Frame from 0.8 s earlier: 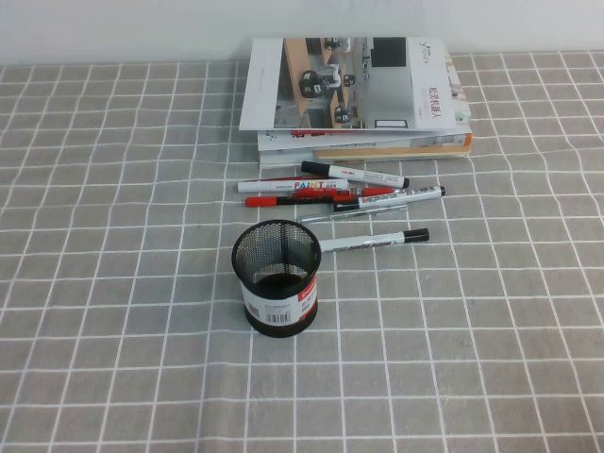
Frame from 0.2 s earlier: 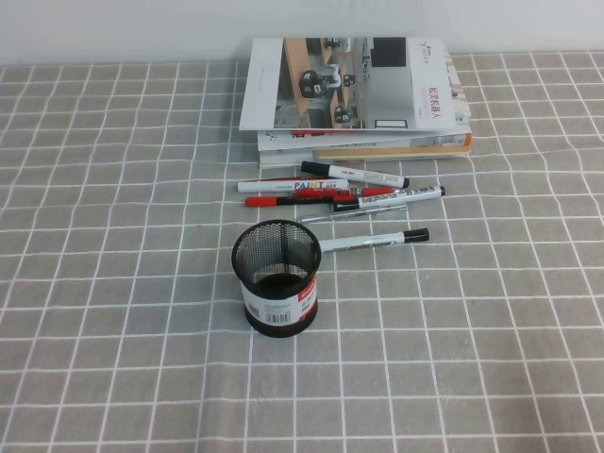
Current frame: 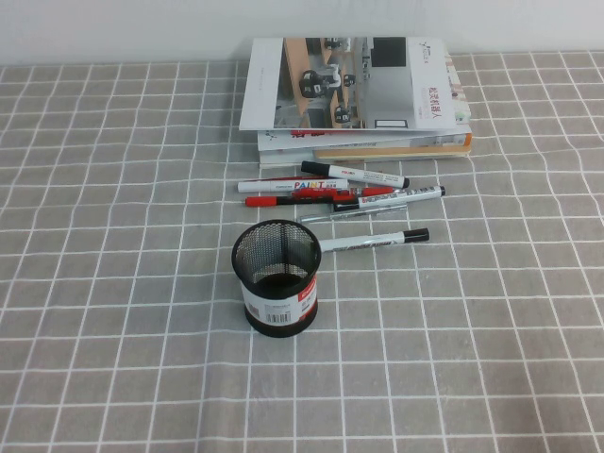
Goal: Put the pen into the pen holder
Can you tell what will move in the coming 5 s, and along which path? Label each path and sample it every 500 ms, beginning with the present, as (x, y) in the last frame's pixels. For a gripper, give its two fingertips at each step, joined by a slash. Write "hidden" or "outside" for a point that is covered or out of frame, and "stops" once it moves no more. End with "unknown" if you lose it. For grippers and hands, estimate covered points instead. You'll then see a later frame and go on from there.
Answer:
white marker with black cap: (369, 242) (369, 242) (369, 242) (369, 242) (369, 242) (369, 242) (369, 242) (374, 220) (387, 167) (399, 114) (332, 134)
robot's right gripper: outside outside outside outside (438, 210)/(438, 208) (372, 241)/(376, 211) (367, 245)/(370, 220) (362, 248)/(364, 238) (419, 234)/(422, 228) (397, 112)/(404, 108) (309, 143)/(314, 134)

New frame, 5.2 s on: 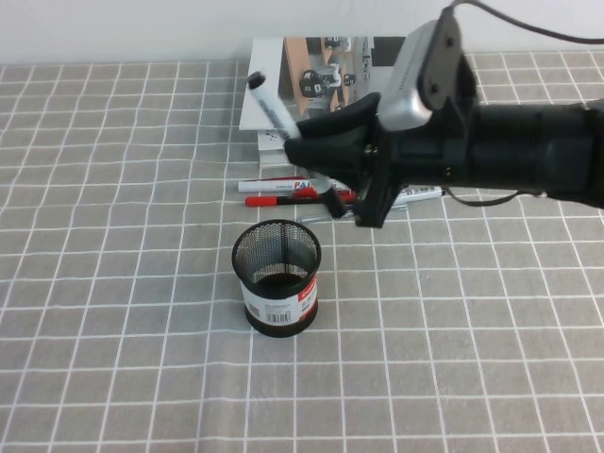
white marker with black cap: (297, 146) (245, 181) (239, 213) (258, 264) (275, 280) (261, 266) stops
robot's right gripper: (289, 148)/(294, 140) (240, 184)/(242, 175) (232, 219)/(234, 210) (233, 231)/(238, 207) (262, 145)/(262, 144) (342, 71)/(342, 70) (555, 97)/(555, 97) outside outside outside outside

